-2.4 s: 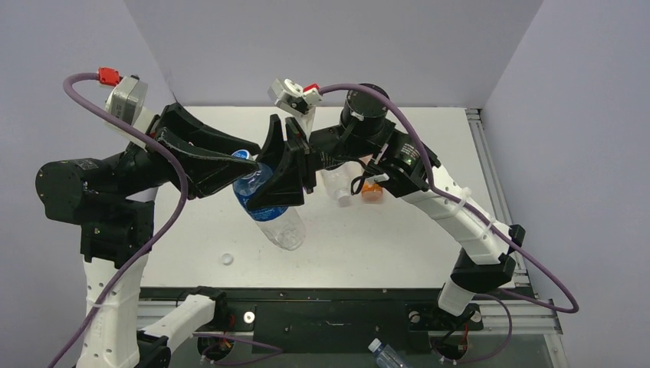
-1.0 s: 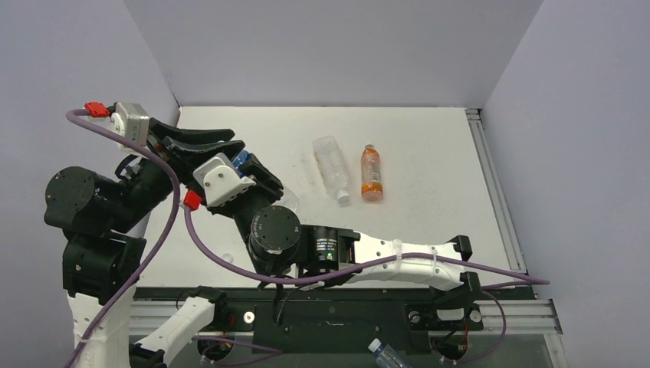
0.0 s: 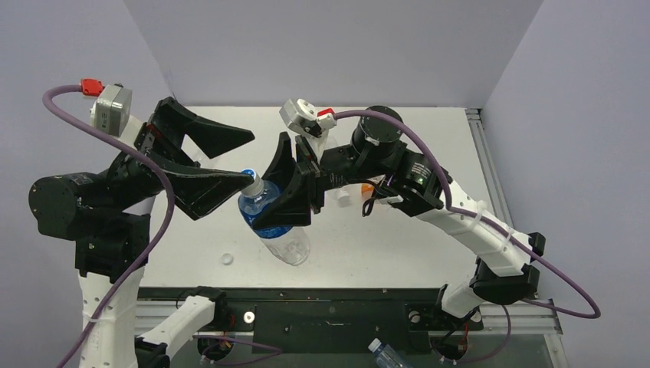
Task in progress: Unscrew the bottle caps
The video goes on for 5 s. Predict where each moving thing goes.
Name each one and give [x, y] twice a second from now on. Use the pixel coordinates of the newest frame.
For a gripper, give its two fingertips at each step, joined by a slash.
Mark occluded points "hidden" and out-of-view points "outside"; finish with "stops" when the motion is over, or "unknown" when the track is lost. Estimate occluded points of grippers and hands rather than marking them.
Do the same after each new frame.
clear bottle with blue label: [274, 221] [258, 213] [260, 203] [261, 193] [257, 180] [258, 176] [281, 160] [271, 209] [262, 220] [261, 212] [260, 200]
blue and white bottle cap: [249, 179] [234, 167] [239, 154] [239, 144] [232, 133] [222, 135] [259, 118] [250, 165] [240, 171] [237, 163] [234, 153]
left gripper: [255, 135]/[254, 180] [257, 150]/[251, 193] [265, 146]/[261, 169] [262, 135]/[263, 150] [253, 123]/[258, 138] [233, 124]/[245, 137] [215, 112]/[241, 138] [237, 124]/[242, 172] [253, 147]/[246, 201] [257, 148]/[251, 188] [259, 144]/[257, 165]
right gripper: [255, 190]/[251, 225] [243, 180]/[239, 214] [247, 171]/[243, 203] [249, 163]/[238, 191] [247, 154]/[226, 174] [254, 156]/[230, 177] [275, 135]/[254, 153] [255, 179]/[249, 212] [246, 187]/[247, 225] [244, 180]/[243, 217] [244, 171]/[239, 205]

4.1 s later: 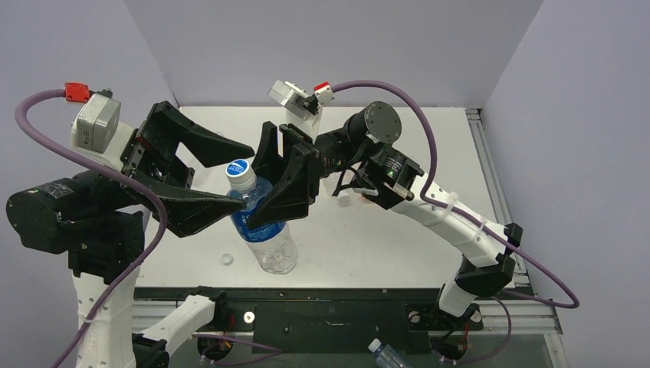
clear bottle with blue label: [261, 221] [260, 209] [260, 194] [259, 173] [260, 175] [263, 202] [266, 229] [267, 216] [267, 201] [268, 187] [259, 173]
blue and white bottle cap: [239, 170] [236, 160] [234, 147] [232, 126] [222, 134] [227, 163] [232, 192] [235, 175] [237, 156] [240, 137] [230, 132]
left gripper: [255, 151]/[247, 204] [257, 147]/[252, 182] [258, 138]/[258, 157] [249, 118]/[255, 132] [234, 122]/[244, 134] [238, 122]/[244, 150] [243, 122]/[244, 166] [248, 123]/[250, 159] [255, 125]/[256, 151] [261, 126]/[262, 143] [247, 122]/[245, 136]
right gripper: [245, 187]/[247, 226] [244, 178]/[242, 214] [244, 165]/[237, 197] [249, 145]/[230, 168] [254, 152]/[230, 175] [250, 177]/[236, 206] [245, 202]/[241, 236] [247, 188]/[242, 221] [249, 172]/[242, 204] [251, 157]/[242, 186] [253, 152]/[234, 175]

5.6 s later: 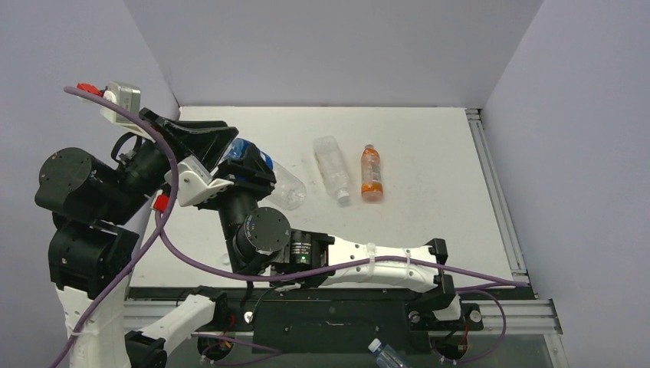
clear bottle with blue label: [264, 173] [269, 191] [273, 211] [270, 221] [260, 221] [260, 214] [266, 183] [293, 171] [272, 166] [250, 188] [247, 186]
blue and white bottle cap: [218, 133] [226, 151] [235, 169] [236, 178] [228, 174] [230, 166] [239, 138] [281, 126] [279, 110] [248, 139] [249, 144]
left gripper: [227, 125]/[239, 131] [235, 132]/[239, 156] [244, 140]/[240, 183] [249, 149]/[242, 195] [249, 158]/[244, 186] [251, 153]/[249, 176] [252, 118]/[260, 152] [234, 148]/[248, 201] [258, 157]/[271, 202] [243, 171]/[260, 202] [245, 170]/[263, 194]
right gripper: [258, 149]/[237, 176] [256, 165]/[241, 194] [254, 182]/[246, 216] [249, 192]/[246, 228] [239, 190]/[241, 228] [240, 183]/[243, 219] [251, 155]/[236, 180] [284, 143]/[268, 164] [271, 137]/[252, 157] [247, 161]/[228, 186] [253, 141]/[230, 173]

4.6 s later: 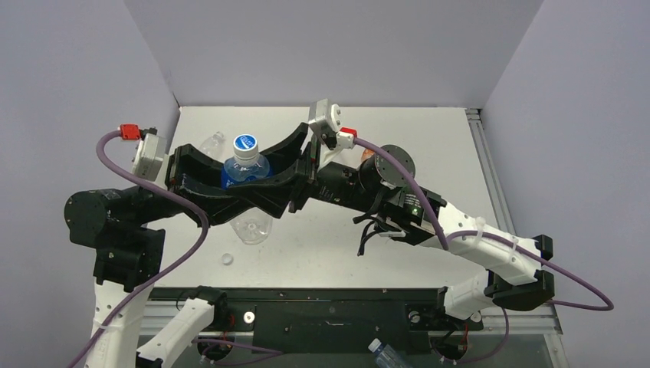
clear bottle with blue label: [248, 191] [247, 184] [248, 179] [250, 177] [253, 178] [256, 178] [257, 177] [256, 170] [260, 175] [270, 208] [265, 188]
blue and white bottle cap: [245, 144] [250, 144] [255, 141] [258, 138] [260, 138] [263, 138] [262, 137] [258, 134] [263, 135] [278, 165] [270, 149]
left gripper: [242, 175]/[258, 201] [246, 169]/[264, 192] [249, 165]/[269, 186] [251, 164]/[271, 185] [253, 164]/[273, 185] [255, 164]/[275, 185] [256, 162]/[276, 182] [255, 156]/[275, 174] [258, 159]/[278, 179] [268, 187]/[285, 218] [263, 170]/[282, 193]
right gripper: [244, 165]/[224, 191] [256, 134]/[232, 168] [257, 122]/[235, 152] [254, 127]/[234, 150] [266, 121]/[241, 149] [278, 116]/[248, 147] [279, 115]/[249, 142] [262, 122]/[242, 131] [258, 123]/[246, 135] [263, 154]/[260, 176] [284, 108]/[255, 138]

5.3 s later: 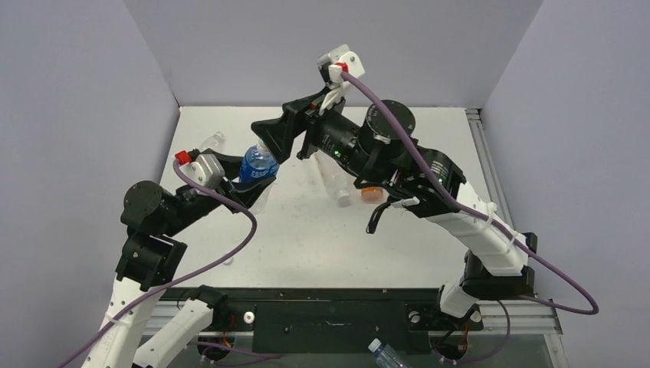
clear bottle with blue label: [258, 175] [255, 171] [256, 169] [259, 170] [262, 184] [264, 200] [261, 187] [259, 174] [260, 178] [264, 196] [265, 207]
blue and white bottle cap: [266, 137] [260, 137] [261, 135] [265, 134] [266, 141] [269, 162] [266, 149] [263, 137] [272, 136] [291, 146] [304, 152]
left gripper: [258, 161]/[276, 178] [256, 158]/[274, 174] [257, 156]/[276, 172] [258, 156]/[277, 173] [260, 167]/[281, 189] [261, 180]/[282, 210] [259, 170]/[279, 194] [258, 159]/[276, 178] [258, 163]/[277, 183] [261, 178]/[280, 204] [262, 188]/[282, 216]
right gripper: [282, 106]/[251, 125] [266, 125]/[248, 134] [270, 121]/[248, 134] [269, 124]/[254, 133] [264, 129]/[254, 149] [264, 134]/[259, 174] [264, 128]/[255, 155] [264, 122]/[250, 136] [269, 125]/[257, 136] [278, 137]/[273, 153] [307, 148]/[304, 163]

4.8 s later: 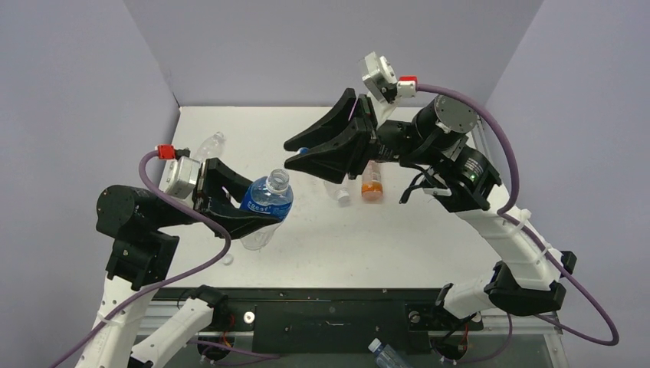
clear bottle with blue label: [266, 208] [264, 203] [263, 201] [263, 199] [263, 196] [267, 195] [267, 196] [276, 183] [286, 169] [286, 158] [283, 160]
blue and white bottle cap: [304, 152] hidden hidden hidden [343, 233] stops
left gripper: [263, 188]/[282, 219] [261, 187]/[280, 212] [260, 185]/[279, 207] [260, 184]/[279, 206] [260, 181]/[279, 203] [264, 180]/[283, 200] [264, 180]/[283, 201] [249, 184]/[273, 208] [233, 188]/[263, 214] stops
right gripper: [284, 145]/[284, 164] [355, 154]/[345, 162] [342, 208]/[332, 210] [348, 228]/[336, 230] [353, 155]/[324, 167] [305, 131]/[292, 168] [273, 159]/[261, 178] [280, 156]/[266, 167] [289, 152]/[272, 155] [291, 142]/[274, 145] [292, 142]/[269, 146]

